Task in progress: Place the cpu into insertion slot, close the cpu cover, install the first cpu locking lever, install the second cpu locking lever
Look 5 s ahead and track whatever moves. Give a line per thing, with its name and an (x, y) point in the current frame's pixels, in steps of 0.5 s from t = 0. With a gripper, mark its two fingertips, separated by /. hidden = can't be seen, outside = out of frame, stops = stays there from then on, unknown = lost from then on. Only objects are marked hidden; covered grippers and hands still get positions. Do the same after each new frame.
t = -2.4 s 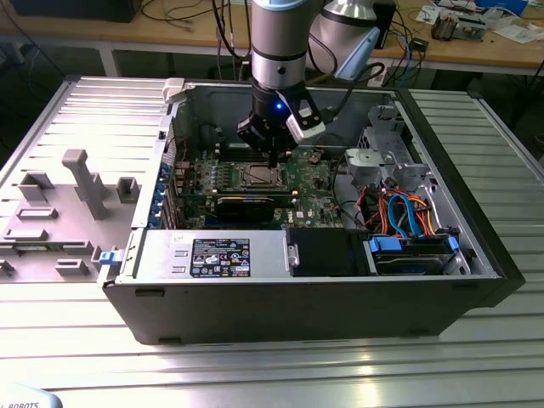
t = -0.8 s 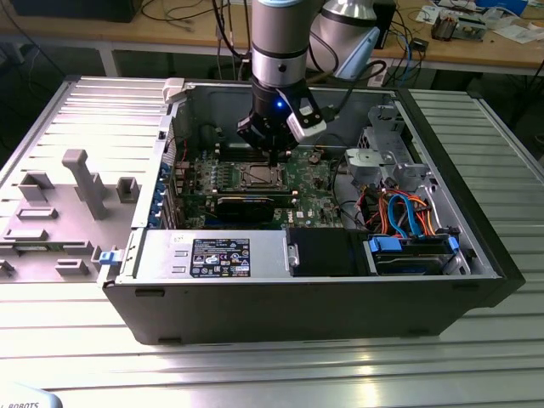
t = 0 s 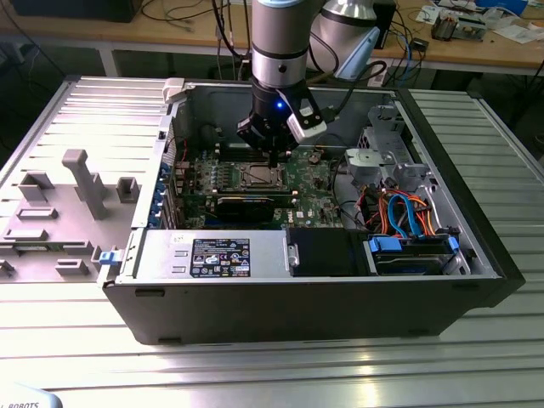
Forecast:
metal cpu locking lever: (279, 177) (278, 177) (277, 177) (275, 178) (273, 180) (270, 181) (267, 183) (265, 184) (263, 186) stops
gripper: (273, 165)/(273, 165) (273, 165)/(273, 165) (271, 168)/(271, 168) (271, 170)/(271, 170) (264, 173)/(264, 173) (260, 175)/(259, 175) (252, 177)/(252, 177) (251, 181)/(250, 181) (247, 183)/(247, 183) stops

